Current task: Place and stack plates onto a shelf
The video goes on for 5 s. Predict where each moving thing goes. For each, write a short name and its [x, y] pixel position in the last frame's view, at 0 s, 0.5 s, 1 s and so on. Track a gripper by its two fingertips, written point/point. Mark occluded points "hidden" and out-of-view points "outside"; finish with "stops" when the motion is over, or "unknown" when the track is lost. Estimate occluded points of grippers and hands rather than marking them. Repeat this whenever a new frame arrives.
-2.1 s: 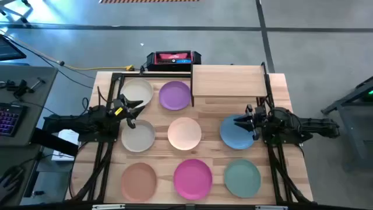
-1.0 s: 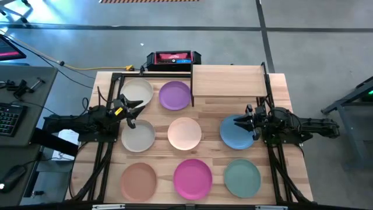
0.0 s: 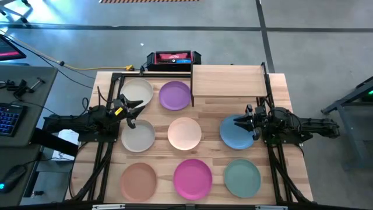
robot's left gripper: [143, 102]/[145, 106] [143, 102]/[145, 106] [142, 100]/[143, 104] [140, 98]/[141, 101] [140, 97]/[140, 99] [139, 96]/[139, 98] [139, 96]/[139, 98] [137, 94]/[137, 96] [133, 89]/[132, 92] [143, 88]/[144, 92] [151, 98]/[152, 102]
robot's right gripper: [234, 123]/[234, 121] [234, 123]/[234, 121] [234, 123]/[234, 121] [234, 123]/[234, 121] [237, 119]/[236, 117] [237, 117]/[237, 114] [236, 115]/[236, 112] [248, 116]/[245, 109] [246, 113]/[244, 106] [244, 117]/[243, 111] [236, 130]/[235, 125]

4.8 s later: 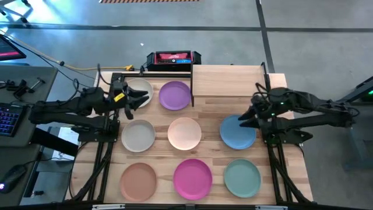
robot's left gripper: [149, 93]/[150, 97] [152, 104]/[153, 108] [153, 108]/[154, 112] stops
robot's right gripper: [239, 126]/[238, 121] [233, 135]/[233, 130] [229, 143]/[230, 139] [225, 147]/[228, 143] [225, 147]/[228, 143] [225, 145]/[228, 142] [225, 145]/[229, 142] [226, 144]/[228, 143] [228, 145]/[228, 145] [227, 146]/[227, 146] [227, 143]/[227, 143]

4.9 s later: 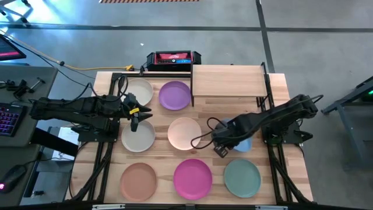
blue plate: [235, 135] [238, 125] [229, 103] [235, 95] [240, 88] [246, 80] [247, 81] stops
robot's right gripper: [227, 144]/[227, 144] [230, 135]/[230, 135] [223, 114]/[223, 114] [224, 96]/[224, 96] [233, 92]/[233, 92] [242, 94]/[242, 94] [241, 93]/[241, 93] [242, 93]/[242, 93] [241, 95]/[241, 94] [240, 92]/[242, 90] [239, 91]/[241, 89]

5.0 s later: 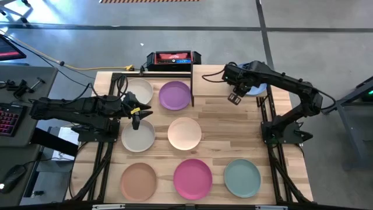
robot's left gripper: [152, 108]/[153, 112] [152, 107]/[153, 111] [152, 107]/[153, 111] [152, 107]/[153, 111] [152, 107]/[153, 111] [152, 107]/[153, 111] [152, 108]/[153, 112] [156, 121]/[157, 125] [153, 114]/[156, 118] [146, 106]/[149, 109] [142, 104]/[145, 107]
robot's right gripper: [239, 91]/[241, 89] [234, 91]/[236, 89] [240, 88]/[242, 86] [239, 87]/[241, 85] [236, 88]/[238, 87] [236, 88]/[237, 87] [226, 96]/[227, 94] [221, 113]/[222, 111] [218, 124]/[220, 122] stops

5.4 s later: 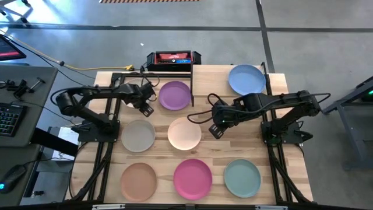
cream plate: [136, 93] [136, 94] [135, 95] [141, 97] [152, 97] [161, 108] [170, 114] [177, 115] [185, 117] stops
robot's left gripper: [141, 105]/[144, 108] [142, 106]/[143, 107] [142, 107]/[142, 107] [145, 109]/[145, 109] [151, 113]/[151, 113] [154, 125]/[154, 125] [161, 133]/[161, 133] [171, 132]/[171, 132] [173, 130]/[173, 130] stops
robot's right gripper: [216, 125]/[218, 123] [216, 125]/[218, 123] [216, 125]/[218, 123] [215, 121]/[217, 119] [215, 112]/[217, 110] [213, 110]/[215, 108] [202, 107]/[206, 104] [202, 107]/[206, 104] [203, 110]/[207, 107] [203, 111]/[204, 111] [203, 112]/[203, 112]

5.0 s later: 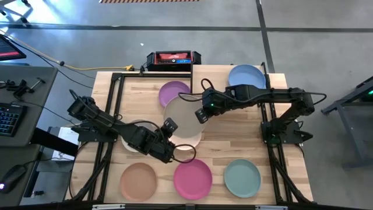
cream plate: [185, 116] [186, 118] [197, 112] [208, 103] [219, 89] [229, 79] [237, 74] [244, 71] [251, 67] [251, 69] [247, 75]
robot's left gripper: [173, 129]/[173, 129] [173, 130]/[171, 133] [175, 125]/[173, 130] [172, 116]/[172, 121] [167, 104]/[168, 110] [165, 97]/[166, 103] [154, 92]/[155, 98] [143, 85]/[145, 91] [138, 83]/[141, 89] stops
robot's right gripper: [203, 112]/[203, 112] [204, 112]/[204, 112] [211, 109]/[211, 109] [225, 96]/[225, 96] [236, 83]/[236, 83] [247, 75]/[247, 75] [254, 73]/[254, 73] [257, 74]/[257, 74] [268, 73]/[268, 73] [265, 77]/[265, 77] [259, 85]/[259, 85]

